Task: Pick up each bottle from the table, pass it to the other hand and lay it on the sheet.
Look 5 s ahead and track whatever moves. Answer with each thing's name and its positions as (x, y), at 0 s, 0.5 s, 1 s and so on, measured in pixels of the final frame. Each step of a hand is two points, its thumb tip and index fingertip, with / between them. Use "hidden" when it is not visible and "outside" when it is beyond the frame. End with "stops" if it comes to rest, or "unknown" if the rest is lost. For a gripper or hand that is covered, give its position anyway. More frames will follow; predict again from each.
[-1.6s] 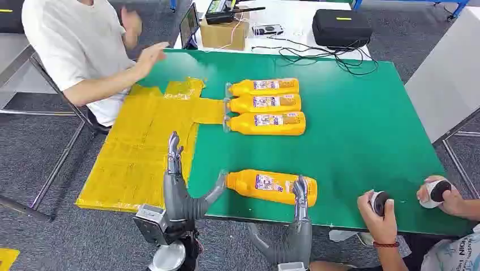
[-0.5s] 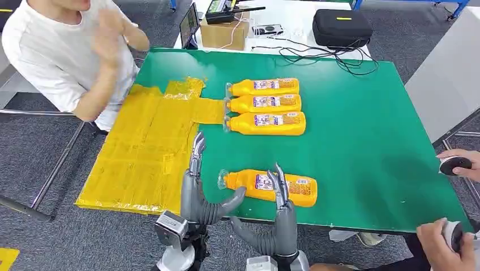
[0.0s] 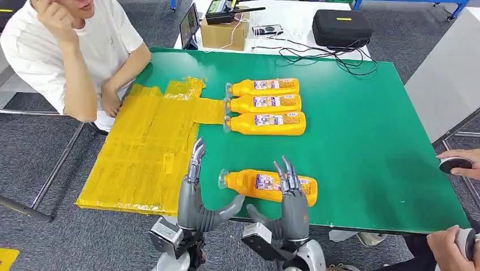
orange detergent bottle: (270, 187) (270, 187) (270, 187) (270, 186) (268, 183) (265, 179) (262, 175) (250, 177) (237, 181) (224, 186) (213, 189)
left robot hand: (243, 195)/(201, 138) (240, 197)/(199, 139) (238, 198)/(198, 140) (237, 197)/(197, 138) (237, 195)/(197, 137) (236, 194)/(197, 137) (236, 194)/(198, 138) (238, 201)/(201, 149) (242, 211)/(205, 161) (245, 220)/(209, 174) (239, 219)/(210, 174)
right robot hand: (249, 205)/(275, 162) (260, 206)/(281, 163) (270, 207)/(287, 164) (272, 205)/(287, 162) (270, 201)/(284, 161) (269, 198)/(279, 161) (269, 195)/(275, 162) (259, 201)/(264, 165) (248, 211)/(251, 168) (236, 220)/(238, 171) (223, 229)/(226, 171)
human hand (white-shirted assistant's right) on the left: (55, 7)/(43, 0) (60, 13)/(61, 2) (65, 19)/(78, 4) (73, 24)/(85, 8) (87, 22)/(93, 9) (105, 13)/(113, 5) (122, 3)/(133, 1) (121, 36)/(128, 38) (115, 78)/(117, 85) (108, 121)/(106, 133) (107, 130)/(104, 142)
human hand (operator, red bracelet) on the left: (477, 241)/(457, 227) (477, 242)/(459, 227) (476, 244)/(461, 227) (477, 246)/(464, 229) (477, 247)/(462, 232) (475, 246)/(456, 233) (474, 246)/(449, 234) outside outside outside outside
human hand (operator) on the right: (452, 171)/(437, 156) (449, 171)/(436, 156) (447, 171)/(434, 156) (442, 176)/(432, 162) (443, 180)/(432, 167) (450, 176)/(438, 165) (458, 172)/(444, 163) outside outside outside outside

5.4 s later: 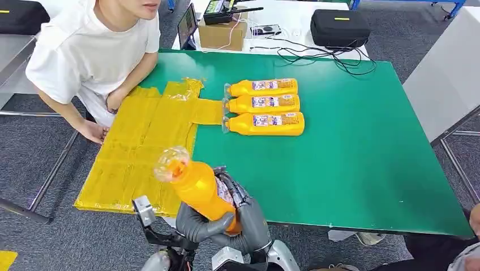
orange detergent bottle: (204, 192) (204, 188) (201, 176) (204, 168) (198, 166) (194, 166) (197, 161) (199, 162) (177, 160) (146, 147) (150, 100)
orange detergent bottle: (266, 124) (266, 124) (266, 124) (266, 124) (266, 124) (266, 124) (273, 131) (305, 169) (269, 181) stops
left robot hand: (232, 215)/(210, 171) (231, 210)/(213, 172) (221, 193)/(197, 161) (203, 193)/(200, 150) (196, 184)/(202, 150) (196, 182)/(199, 150) (206, 179)/(203, 141) (221, 185)/(222, 141) (205, 137)/(171, 91) (189, 133)/(146, 79) (182, 172)/(129, 113)
right robot hand: (211, 235)/(216, 171) (210, 243)/(223, 176) (228, 244)/(234, 181) (244, 249)/(244, 181) (242, 247)/(240, 184) (243, 245)/(241, 184) (245, 241)/(243, 181) (247, 233)/(246, 174) (245, 236)/(248, 179) (247, 237)/(251, 178) (280, 225)/(294, 180)
human hand (white-shirted assistant's right) on the left: (107, 130)/(104, 142) (107, 131)/(103, 142) (113, 112)/(109, 118) (163, 79)/(171, 77) (231, 108)/(249, 95) (246, 125)/(265, 120) (253, 138)/(272, 137) (287, 177)/(299, 177) (246, 182)/(267, 183) (139, 136)/(141, 152) (145, 79)/(154, 90)
human hand (operator, red bracelet) on the left: outside outside (411, 229)/(389, 226) (379, 199)/(361, 193) (366, 199)/(348, 195) (383, 204)/(356, 201) (419, 203)/(390, 200) (474, 213)/(448, 191) outside outside outside

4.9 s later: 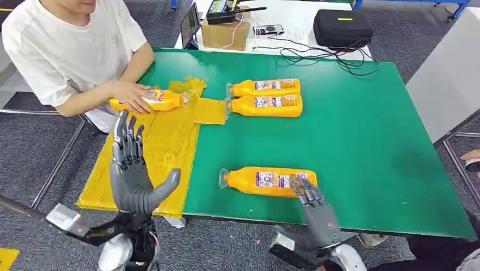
orange detergent bottle: (269, 182) (269, 182) (269, 182) (268, 181) (268, 179) (270, 179) (256, 164) (234, 168) (211, 178) (192, 186) (190, 183)
left robot hand: (178, 170)/(124, 111) (197, 182)/(148, 120) (206, 181)/(159, 118) (208, 180)/(161, 120) (210, 180)/(167, 123) (211, 180)/(169, 124) (209, 182)/(175, 142) (216, 188)/(186, 148) (226, 196)/(199, 150) (233, 201)/(209, 153) (225, 196)/(209, 158)
right robot hand: (275, 228)/(291, 182) (298, 216)/(306, 172) (277, 203)/(279, 159) (273, 202)/(275, 162) (270, 200)/(271, 164) (272, 198)/(272, 166) (261, 190)/(266, 155) (244, 199)/(247, 157) (226, 213)/(226, 163) (211, 225)/(209, 169) (215, 232)/(214, 173)
human hand (white-shirted assistant's right) on the left: (149, 88)/(158, 100) (129, 44)/(138, 52) (121, 37)/(130, 41) (123, 40)/(131, 42) (124, 41)/(131, 42) (118, 38)/(129, 37) (82, 10)/(95, 7) (73, 3)/(86, 0) (72, 2)/(84, 0) (82, 10)/(94, 7) (134, 48)/(148, 43)
human hand (operator) on the right: (477, 174)/(461, 157) (462, 194)/(443, 178) (455, 203)/(437, 186) (457, 203)/(444, 185) (461, 203)/(451, 184) (472, 193)/(458, 179) (476, 183)/(464, 171) outside outside outside outside

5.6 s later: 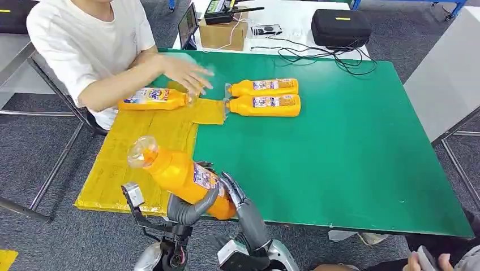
orange detergent bottle: (187, 180) (197, 151) (180, 149) (181, 154) (181, 158) (181, 159) (181, 158) (171, 146) (154, 125) (148, 117) (148, 117)
orange detergent bottle: (265, 106) (265, 106) (265, 106) (277, 141) (276, 171) (270, 182) (269, 183) (269, 183) (269, 183) (268, 181) (268, 178)
left robot hand: (217, 189)/(209, 164) (191, 171)/(190, 134) (182, 164)/(180, 132) (184, 167)/(184, 134) (186, 171)/(187, 137) (188, 176)/(189, 138) (172, 135)/(134, 91) (158, 115)/(87, 65) (152, 131)/(72, 74) (162, 146)/(88, 85) (184, 160)/(126, 98)
right robot hand: (218, 240)/(220, 177) (240, 237)/(235, 167) (253, 237)/(246, 165) (238, 235)/(255, 167) (229, 229)/(256, 165) (227, 224)/(256, 164) (229, 221)/(258, 163) (243, 216)/(266, 162) (266, 209)/(277, 162) (280, 204)/(288, 159) (287, 200)/(298, 156)
human hand (white-shirted assistant's right) on the left: (197, 94)/(212, 87) (247, 103)/(265, 100) (247, 105)/(266, 103) (259, 139)/(271, 140) (255, 169)/(270, 171) (221, 107)/(232, 103) (178, 113)/(187, 118) (153, 136)/(164, 150) (137, 115)/(147, 128) (131, 106)/(141, 119) (132, 106)/(141, 119)
human hand (operator, red bracelet) on the left: (445, 255)/(414, 255) (383, 212)/(361, 210) (373, 213)/(350, 210) (390, 212)/(363, 210) (432, 203)/(402, 195) (468, 215)/(445, 210) outside outside outside outside outside
human hand (operator) on the right: outside outside outside outside outside outside outside outside (456, 156)/(443, 141) (449, 162)/(436, 147) (439, 173)/(423, 159)

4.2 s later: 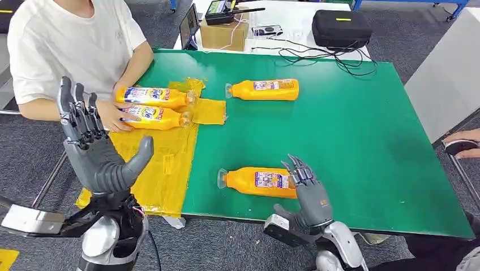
orange detergent bottle: (269, 183) (268, 180) (268, 177) (265, 175) (262, 173) (256, 171) (249, 169) (268, 156) (234, 174) (201, 192) (198, 191)
orange detergent bottle: (263, 90) (263, 90) (263, 90) (263, 90) (263, 90) (263, 90) (263, 90) (263, 90) (263, 90) (263, 90) (265, 115)
left robot hand: (149, 137)/(65, 77) (171, 151)/(103, 90) (193, 166)/(141, 104) (200, 169)/(152, 107) (204, 169)/(157, 108) (204, 171)/(159, 110) (203, 172)/(161, 112) (195, 185)/(155, 133) (211, 200)/(177, 142) (227, 215)/(200, 152) (224, 210)/(203, 153)
right robot hand: (275, 207)/(282, 162) (282, 202)/(292, 158) (290, 198)/(302, 154) (286, 195)/(297, 153) (280, 192)/(289, 151) (277, 192)/(282, 156) (275, 192)/(275, 162) (277, 192)/(289, 159) (250, 210)/(260, 170) (223, 227)/(232, 182) (219, 228)/(227, 184)
human hand (white-shirted assistant's right) on the left: (131, 106)/(141, 119) (132, 106)/(141, 119) (132, 106)/(141, 119) (132, 107)/(141, 119) (133, 107)/(141, 120) (133, 107)/(141, 120) (133, 108)/(142, 121) (133, 107)/(141, 121) (173, 96)/(182, 103) (213, 85)/(223, 85) (244, 118)/(253, 118)
human hand (operator) on the right: (456, 156)/(443, 141) (445, 166)/(431, 152) (434, 177)/(418, 163) (430, 181)/(416, 167) (427, 184)/(416, 169) (438, 173)/(424, 162) (453, 159)/(434, 153) (471, 174)/(461, 161) outside outside outside

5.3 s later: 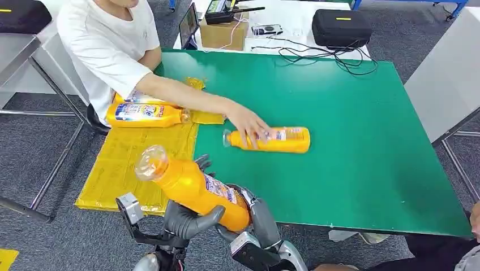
orange detergent bottle: (198, 191) (198, 190) (193, 171) (175, 158) (163, 152) (158, 151) (161, 151) (163, 151) (163, 151) (160, 149) (151, 140)
orange detergent bottle: (268, 139) (267, 179) stops
left robot hand: (222, 207)/(206, 156) (215, 204)/(204, 164) (213, 189)/(185, 147) (185, 174)/(180, 139) (170, 166)/(174, 137) (168, 162)/(169, 134) (181, 154)/(175, 117) (193, 146)/(181, 100) (190, 150)/(162, 100) (189, 152)/(149, 99) (200, 149)/(160, 93)
right robot hand: (217, 228)/(227, 185) (213, 241)/(229, 185) (225, 236)/(232, 181) (230, 227)/(226, 174) (233, 221)/(225, 170) (234, 217)/(226, 169) (236, 217)/(228, 169) (238, 217)/(230, 170) (266, 215)/(272, 171) (288, 211)/(302, 169) (280, 201)/(290, 158)
human hand (white-shirted assistant's right) on the left: (246, 147)/(257, 149) (241, 183)/(253, 187) (102, 63)/(109, 61) (111, 91)/(114, 98) (113, 108)/(114, 118) (110, 114)/(110, 125) (111, 110)/(110, 121) (111, 106)/(110, 117) (119, 128)/(122, 142) (124, 145)/(130, 160) (117, 134)/(126, 147)
human hand (white-shirted assistant's left) on the right: outside outside (118, 91)/(114, 102) outside outside outside outside outside outside (115, 95)/(108, 108) (114, 96)/(107, 110)
human hand (operator, red bracelet) on the left: outside outside (444, 265)/(415, 261) (389, 239)/(364, 238) (379, 226)/(353, 225) (395, 222)/(365, 219) outside outside outside outside outside
human hand (operator) on the right: outside outside outside outside outside outside outside (478, 178)/(473, 168) (463, 179)/(452, 166) (449, 181)/(432, 167) (439, 188)/(422, 172)

